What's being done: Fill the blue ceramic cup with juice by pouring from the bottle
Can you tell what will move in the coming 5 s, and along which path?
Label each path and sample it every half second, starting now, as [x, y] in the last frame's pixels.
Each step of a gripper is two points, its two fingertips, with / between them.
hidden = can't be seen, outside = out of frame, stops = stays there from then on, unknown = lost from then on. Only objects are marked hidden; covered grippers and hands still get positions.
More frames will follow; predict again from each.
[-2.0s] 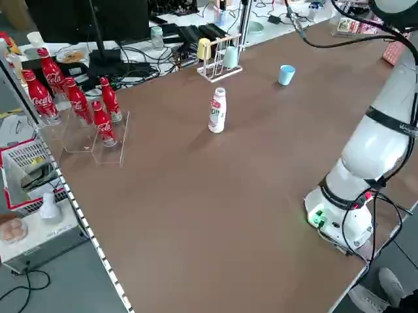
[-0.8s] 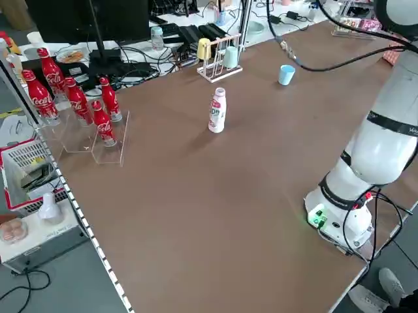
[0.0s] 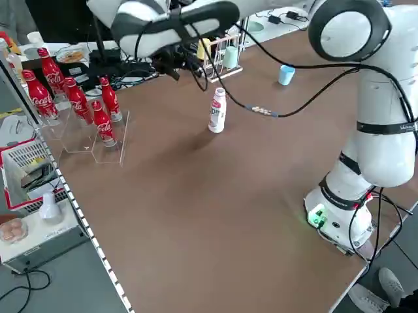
white juice bottle with pink label: [217, 111] [217, 111] [217, 111] [217, 111] [217, 111] [217, 111] [217, 111] [218, 111] [219, 110] [222, 103] [225, 93]
robot's left gripper: [200, 75]/[178, 77] [196, 89]/[177, 85] [205, 106]/[190, 99] [213, 114]/[200, 106] [219, 116]/[206, 108] [224, 112]/[211, 104] [226, 111]/[212, 102] [230, 111]/[217, 103] [229, 109]/[221, 103] [231, 102]/[223, 97] [237, 91]/[230, 87]
robot's right gripper: outside/[334, 1] [304, 25]/[312, 30] [298, 44]/[307, 50] [295, 61]/[304, 67] [290, 63]/[299, 70] [287, 67]/[296, 74] [285, 68]/[295, 75] [284, 73]/[294, 80] [284, 75]/[295, 82] stops

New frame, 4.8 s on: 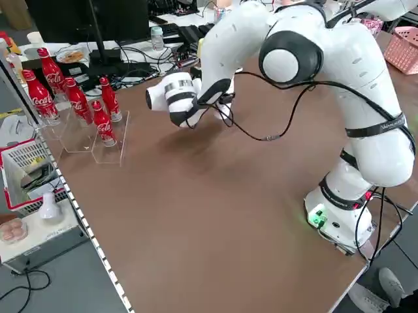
white juice bottle with pink label: [224, 98] [227, 87] [237, 78] [248, 70] [259, 61] [265, 63] [268, 65] [270, 67] [272, 66] stops
robot's left gripper: [235, 94]/[227, 89] [236, 84]/[229, 81] [246, 66]/[239, 63] [254, 63]/[246, 60] [266, 59]/[258, 58] [272, 65]/[263, 63] [275, 68]/[266, 65] [274, 70]/[265, 68] [276, 68]/[267, 65] [276, 70]/[268, 67] [278, 72]/[270, 68]

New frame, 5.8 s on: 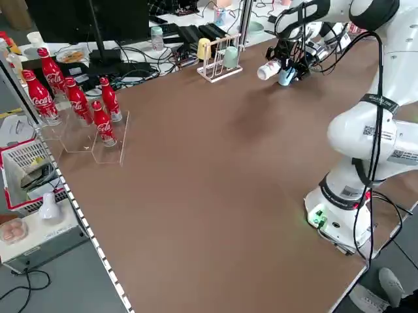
white juice bottle with pink label: [275, 67] [275, 66] [276, 67] [277, 68] [273, 67] [264, 63] [253, 64] [240, 74] [230, 82] hidden hidden
robot's left gripper: [277, 74]/[270, 69] [277, 74]/[270, 70] [278, 74]/[271, 69] [280, 74]/[271, 70] [279, 70]/[270, 68] [273, 62]/[265, 59] [259, 66]/[252, 62] [242, 73]/[234, 70] [238, 78]/[230, 75] [232, 88]/[223, 84] [235, 96]/[227, 92]
robot's right gripper: [284, 78]/[291, 82] [284, 78]/[291, 82] [284, 77]/[291, 82] [284, 77]/[291, 82] [284, 77]/[291, 82] [284, 76]/[292, 81] [284, 75]/[292, 80] [284, 73]/[293, 78] [284, 69]/[294, 75] [286, 67]/[296, 74] [288, 61]/[299, 67]

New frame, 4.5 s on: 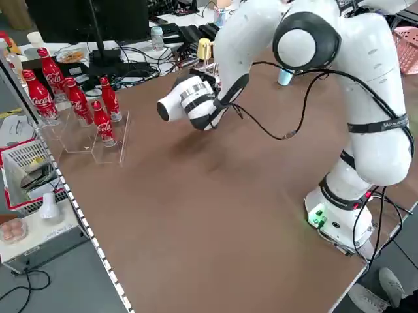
robot's left gripper: [232, 88]/[223, 84] [235, 96]/[227, 92] [235, 100]/[226, 95] [236, 101]/[222, 93] [235, 104]/[220, 95] [233, 108]/[218, 99] [230, 107]/[215, 98] [225, 108]/[210, 97] [214, 102]/[199, 93] [215, 73]/[196, 68] [227, 52]/[207, 50]
robot's right gripper: [286, 67]/[296, 74] [288, 61]/[299, 67] [290, 55]/[301, 62] [293, 49]/[303, 55] [296, 40]/[304, 45] [300, 31]/[305, 36] [308, 23]/[308, 25] [325, 7]/[321, 10] outside outside outside

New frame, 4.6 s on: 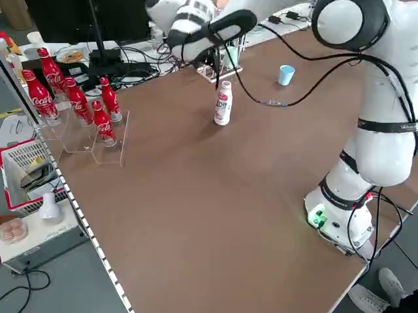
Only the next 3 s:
robot's left gripper: [217, 68]/[198, 64] [227, 50]/[206, 48] [235, 35]/[213, 37] [235, 15]/[213, 18] [238, 6]/[217, 10] [239, 7]/[218, 11] [241, 9]/[221, 13]

